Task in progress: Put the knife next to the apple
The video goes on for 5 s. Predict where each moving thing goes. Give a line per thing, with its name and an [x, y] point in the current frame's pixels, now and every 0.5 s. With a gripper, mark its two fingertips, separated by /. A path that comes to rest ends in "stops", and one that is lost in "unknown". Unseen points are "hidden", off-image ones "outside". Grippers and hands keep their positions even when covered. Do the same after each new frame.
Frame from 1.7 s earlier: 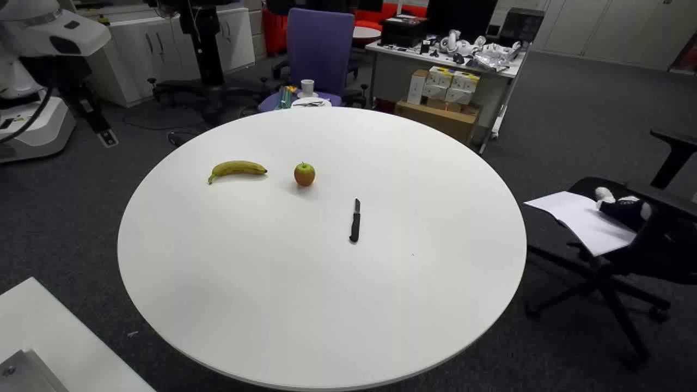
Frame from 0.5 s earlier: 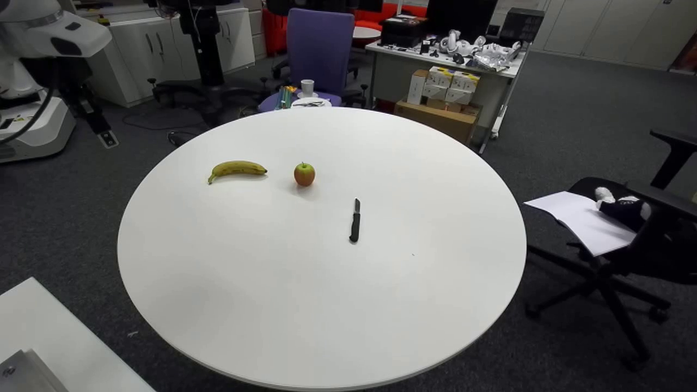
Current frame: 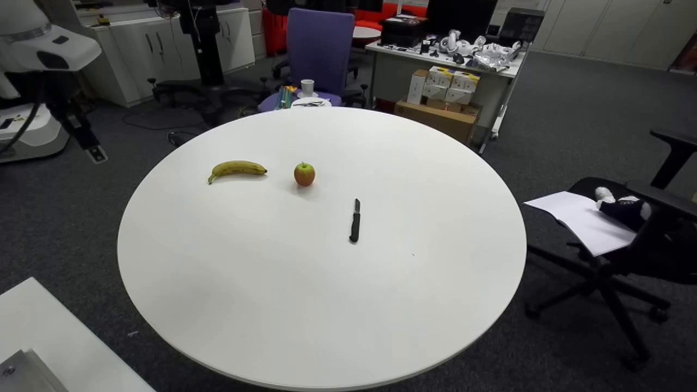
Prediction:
gripper: [103, 159]/[87, 137] [58, 155]/[40, 133] outside outside outside outside outside outside outside [68, 63]/[100, 21] [170, 59]/[194, 30]

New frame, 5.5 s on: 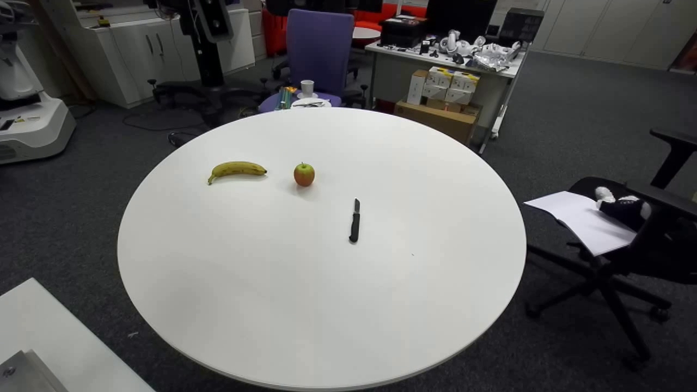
gripper: [228, 41]/[220, 19] [227, 42]/[219, 21] [234, 48]/[226, 27] [303, 74]/[289, 56] [343, 94]/[312, 80] [348, 108]/[310, 93] [348, 110]/[311, 96] [369, 149]/[336, 138] [384, 165]/[347, 156] stops

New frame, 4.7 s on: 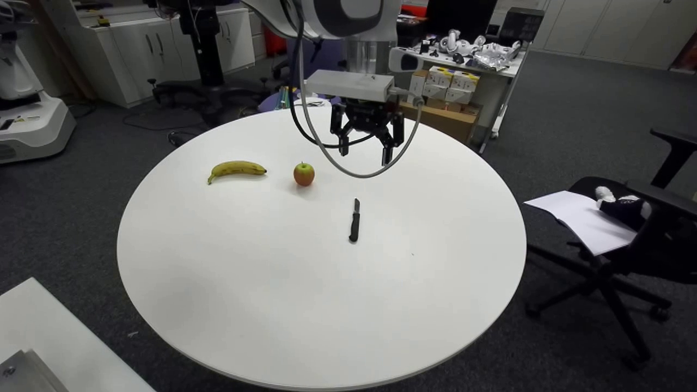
gripper: [385, 166]/[347, 157] [383, 181]/[347, 173] [388, 192]/[353, 187] [386, 201]/[352, 196] [382, 213]/[349, 207] [375, 222]/[343, 216] [373, 224]/[342, 218] [372, 224]/[341, 218] [372, 227]/[341, 221] [368, 228]/[348, 224] [362, 224]/[357, 223]

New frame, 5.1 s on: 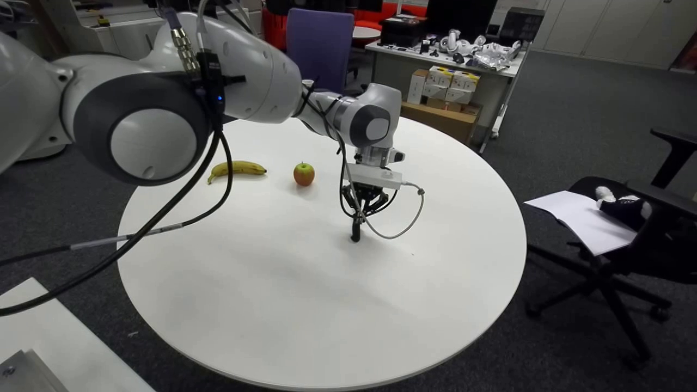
black-handled knife: [356, 221] [356, 221] [356, 221] [357, 221] [358, 220] [362, 214] [358, 204] [345, 198] [337, 196] [335, 199] [325, 203]
gripper: [362, 224]/[356, 223] [368, 227]/[349, 222] [368, 227]/[346, 222] [362, 227]/[351, 225] [362, 228]/[351, 226] [366, 222]/[355, 219] [365, 209]/[355, 207] [349, 203]/[339, 202] [341, 200]/[331, 200] [343, 206]/[332, 206] [333, 208]/[322, 209]

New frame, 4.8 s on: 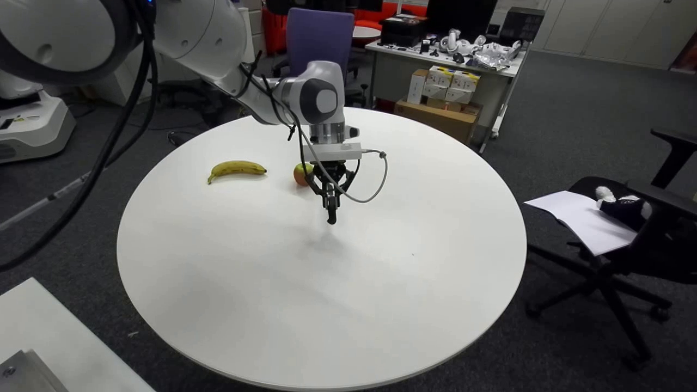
black-handled knife: [331, 203] [317, 204] [303, 206] [289, 206] [281, 200] [280, 199] [279, 197] [280, 197] [285, 199] stops
gripper: [338, 209]/[327, 209] [325, 213]/[313, 215] [310, 217]/[299, 219] [298, 210]/[287, 212] [288, 204]/[277, 206] [281, 199]/[270, 199] [285, 199]/[274, 199] [288, 202]/[277, 203] [294, 203]/[283, 205] [292, 201]/[281, 204] [289, 200]/[278, 202]

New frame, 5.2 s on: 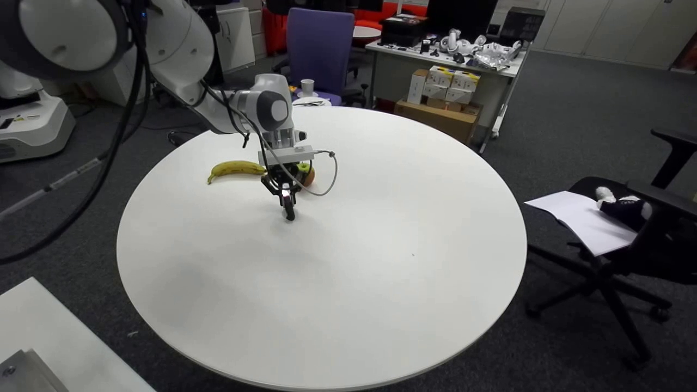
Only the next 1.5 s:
black-handled knife: [288, 203] [298, 193] stops
gripper: [293, 205]/[283, 206] [305, 196]/[295, 197] [312, 189]/[291, 192] [309, 157]/[278, 158]

